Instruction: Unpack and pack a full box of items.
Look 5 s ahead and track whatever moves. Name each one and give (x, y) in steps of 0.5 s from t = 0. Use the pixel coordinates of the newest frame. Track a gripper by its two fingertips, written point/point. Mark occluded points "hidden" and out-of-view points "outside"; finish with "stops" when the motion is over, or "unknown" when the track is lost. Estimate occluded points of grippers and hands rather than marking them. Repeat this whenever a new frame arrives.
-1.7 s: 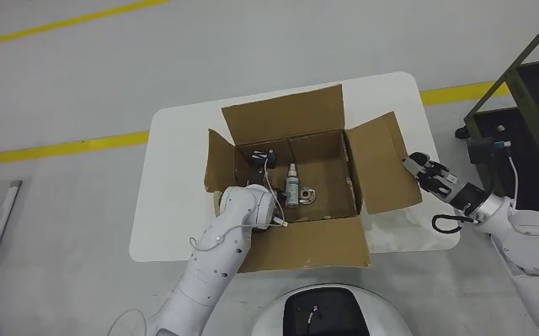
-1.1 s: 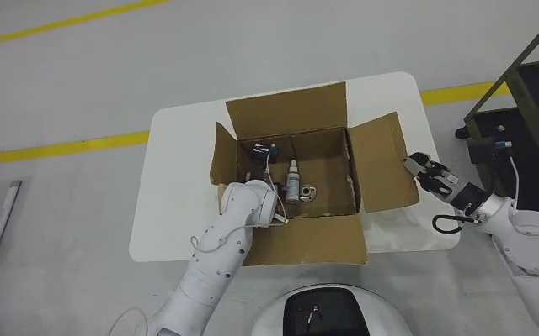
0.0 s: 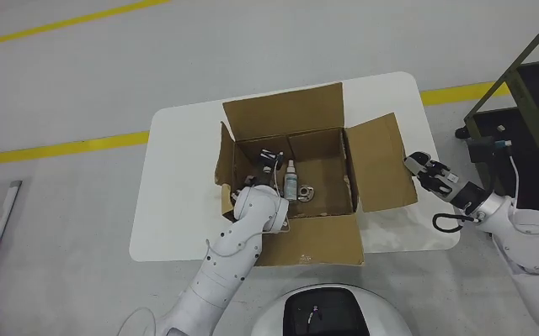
open cardboard box: (296, 175) (298, 175) (301, 175) (303, 175) (310, 174) stops
clear plastic water bottle: (264, 190) (260, 182) (256, 174) (246, 165) (223, 156) (209, 147) (207, 145) (188, 147) (171, 171) (188, 202) (190, 206)
small white spray bottle: (291, 182) (293, 183) (295, 183) (297, 183) (303, 182) stops
round metal flange: (305, 193) (308, 193) (310, 193) (312, 192) (318, 191) stops
robot's left gripper: (244, 182)/(283, 195) (254, 186)/(276, 194) (261, 172)/(285, 178) (231, 157)/(258, 160) (211, 149)/(238, 150) (192, 139)/(221, 137) (193, 138)/(221, 137) (169, 135)/(199, 131) (149, 170)/(178, 172) (173, 196)/(198, 200) (171, 204)/(195, 206)
robot's right gripper: (404, 159)/(404, 158) (403, 158)/(403, 158) (410, 153)/(410, 153) (412, 153)/(412, 153) (418, 150)/(419, 149) (422, 145)/(440, 136) (401, 168)/(437, 125) (366, 184)/(399, 142) stops

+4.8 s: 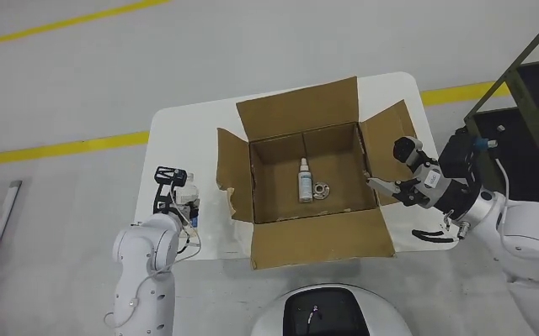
clear plastic water bottle: (189, 204) (193, 210) (198, 215) stops
robot's left gripper: (174, 198)/(199, 201) (177, 207)/(200, 209) (181, 211)/(208, 214) (165, 205)/(211, 208) stops
robot's right gripper: (366, 184)/(399, 142) (366, 184)/(399, 142) (366, 184)/(399, 142) (355, 186)/(390, 140) (324, 183)/(362, 139) (322, 178)/(368, 141) (304, 161)/(354, 141) (292, 167)/(340, 146) (278, 174)/(324, 162) (277, 175)/(324, 163) (274, 179)/(318, 172)

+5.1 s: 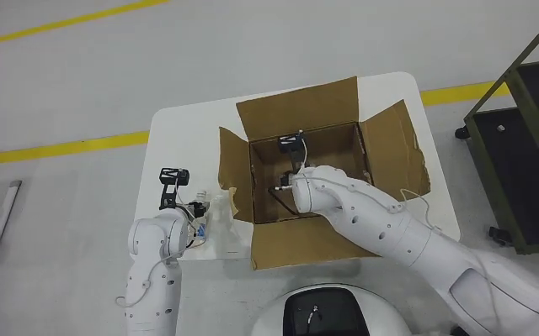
small white spray bottle: hidden hidden hidden hidden (280, 165) (291, 161) (299, 156) (356, 142) (451, 120) (436, 164) (421, 207)
robot's right gripper: (277, 178)/(316, 173) (285, 179)/(314, 175) (281, 181)/(315, 176) (286, 181)/(306, 179) (282, 173)/(290, 172) (291, 157)/(299, 157) (295, 151)/(301, 153) (318, 124)/(323, 125) (447, 115)/(453, 116) (451, 181)/(460, 181) (416, 207)/(427, 204)

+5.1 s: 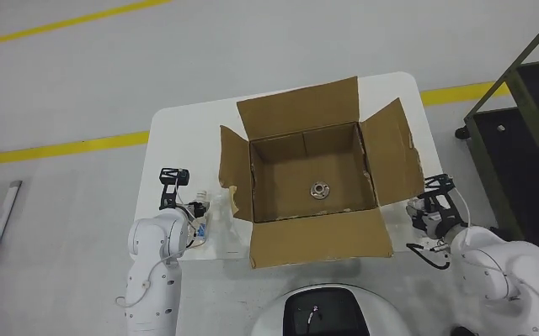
robot's right gripper: (411, 208)/(422, 206) (408, 211)/(418, 209) (402, 214)/(424, 209) (413, 198)/(459, 193) (455, 116)/(457, 116) (336, 148)/(336, 148) (321, 170)/(321, 170) (317, 170)/(318, 169) (304, 184)/(332, 164) (308, 192)/(329, 176) (309, 193)/(327, 179)

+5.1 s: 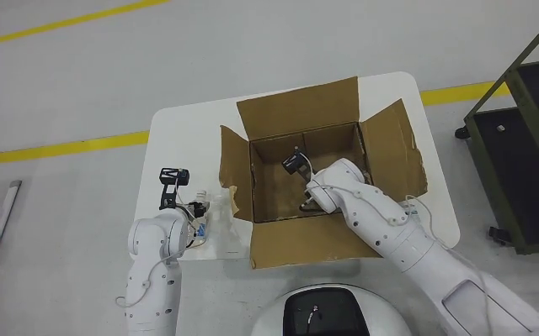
round metal flange: hidden hidden hidden hidden hidden (326, 141) (345, 131) (446, 130) (450, 177) (434, 206) (428, 212)
robot's right gripper: (308, 194)/(327, 180) (309, 194)/(324, 183) (311, 192)/(325, 182) (316, 192)/(321, 188) (305, 154)/(311, 152) (328, 140)/(330, 140) (332, 136)/(335, 137) (462, 114)/(463, 116) (454, 185)/(462, 185) (432, 207)/(439, 207) (421, 211)/(441, 210)

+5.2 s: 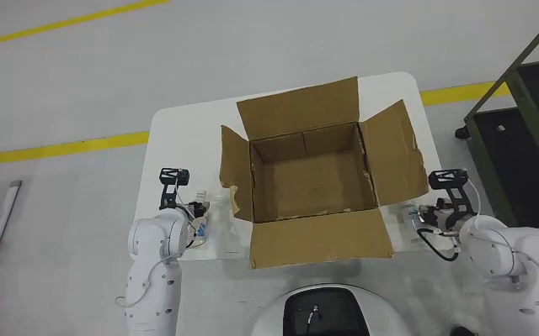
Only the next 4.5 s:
clear plastic water bottle: (200, 218) (200, 218) (199, 219) (198, 220) (200, 221) (197, 218) (183, 193) (167, 136) (188, 117) (210, 99)
robot's left gripper: (164, 202)/(211, 205) (164, 202)/(211, 205) (164, 202)/(211, 205) (166, 217)/(212, 223) (169, 221)/(213, 229) (174, 223)/(211, 230) (171, 201)/(192, 201) (162, 141)/(185, 139) (194, 111)/(217, 110) (196, 113)/(220, 112)
robot's right gripper: (417, 209)/(441, 208) (454, 146)/(454, 146) (439, 142)/(439, 142) (429, 139)/(429, 139) (431, 138)/(431, 138) (431, 138)/(431, 139) (431, 136)/(432, 136) (429, 135)/(430, 135) (433, 135)/(433, 135) (436, 132)/(437, 132)

